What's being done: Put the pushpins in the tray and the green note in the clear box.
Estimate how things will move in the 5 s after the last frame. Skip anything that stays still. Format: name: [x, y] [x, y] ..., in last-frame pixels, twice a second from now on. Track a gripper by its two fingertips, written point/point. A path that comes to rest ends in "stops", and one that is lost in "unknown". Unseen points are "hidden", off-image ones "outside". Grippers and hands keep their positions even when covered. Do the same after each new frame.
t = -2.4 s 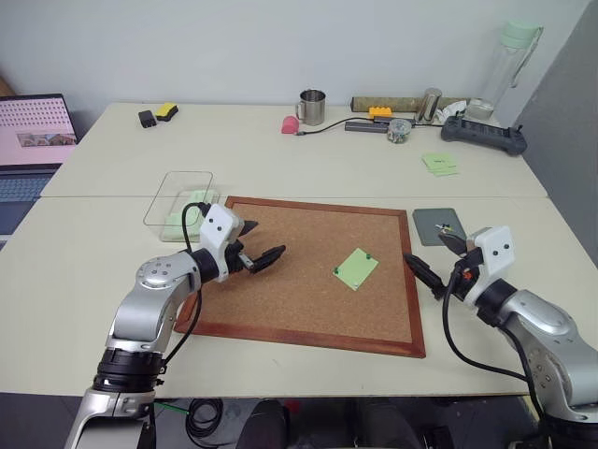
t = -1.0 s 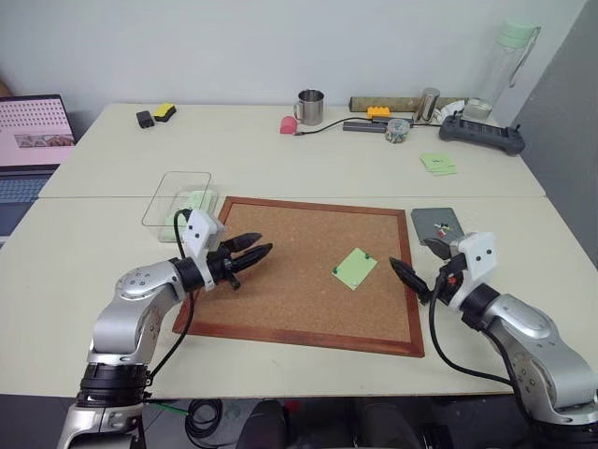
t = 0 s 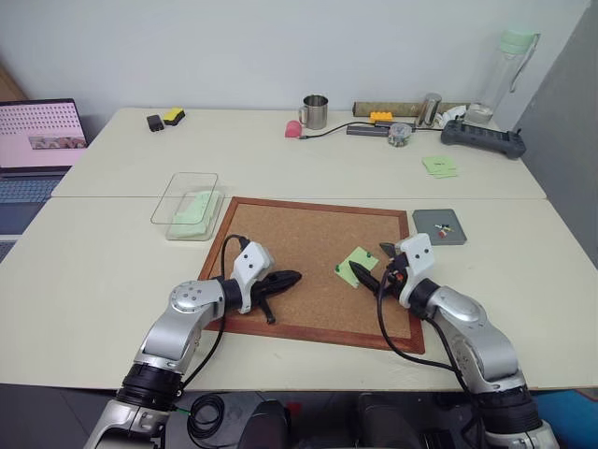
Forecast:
green pushpin: [368, 256] [368, 256] hidden hidden hidden hidden hidden hidden [436, 234] stops
right gripper: [349, 261]/[379, 244] [357, 256]/[368, 249] [362, 251]/[365, 248] [367, 245]/[369, 243] [401, 237]/[404, 235] [435, 229]/[438, 227] [434, 227]/[438, 225] [427, 221]/[453, 217] [407, 231]/[439, 218] [360, 266]/[385, 246] [340, 283]/[357, 265]

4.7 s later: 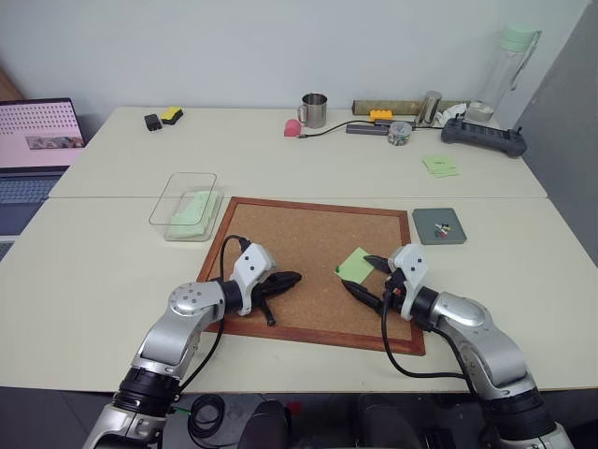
white pushpin: hidden [355, 283] hidden hidden hidden hidden hidden [431, 229] hidden [431, 229] [431, 229]
right gripper: [341, 281]/[363, 257] [340, 285]/[353, 270] [348, 281]/[350, 277] [375, 262]/[378, 258] [409, 239]/[412, 235] [434, 219]/[442, 216] [425, 215]/[454, 211] [404, 226]/[434, 215] [349, 257]/[370, 242] [326, 265]/[337, 254] [328, 260]/[331, 257]

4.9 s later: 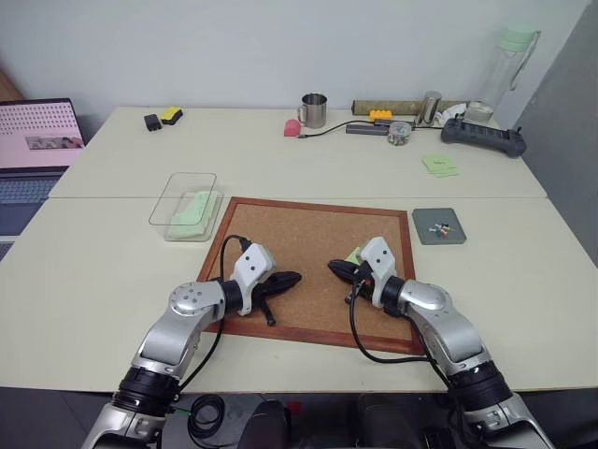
green paper note: [356, 268] [362, 243] [372, 258] [357, 262] [342, 259] [335, 260] [328, 260] [326, 254] [352, 223] [360, 232] [352, 228]
left gripper: [302, 277]/[299, 273] [303, 277]/[300, 273] [313, 248]/[302, 244] [338, 252]/[321, 244] [348, 257]/[333, 250] [345, 258]/[334, 253] [342, 258]/[336, 256] [339, 253]/[336, 250] [368, 221]/[364, 219] [377, 231]/[373, 229] [367, 226]/[363, 224]
right gripper: [327, 265]/[330, 261] [332, 243]/[335, 239] [343, 274]/[344, 271] [332, 290]/[333, 286] [320, 289]/[321, 285] [315, 287]/[316, 282] [311, 284]/[312, 279] [341, 247]/[342, 242] [439, 195]/[443, 191] [447, 211]/[451, 208] [427, 207]/[437, 203]

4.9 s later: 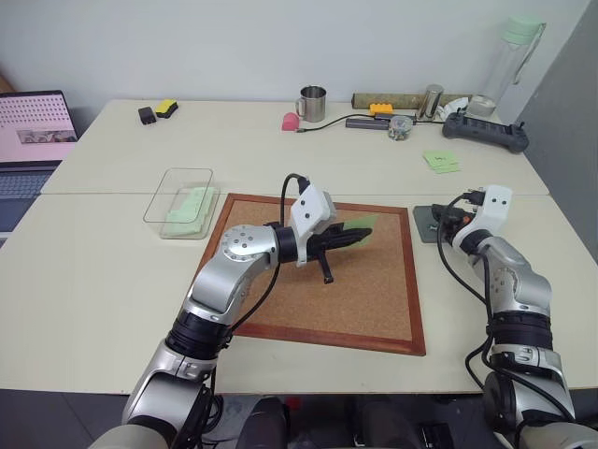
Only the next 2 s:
green paper note: [357, 232] [330, 211] [177, 161] [185, 200] [190, 210]
left gripper: [373, 230]/[369, 228] [345, 208]/[341, 206] [187, 158]/[182, 158] [189, 181]/[178, 183] [215, 172]/[165, 175]
right gripper: [432, 208]/[436, 205] [409, 203]/[440, 194] [331, 225]/[354, 193] [328, 214]/[353, 183] [343, 221]/[367, 192]

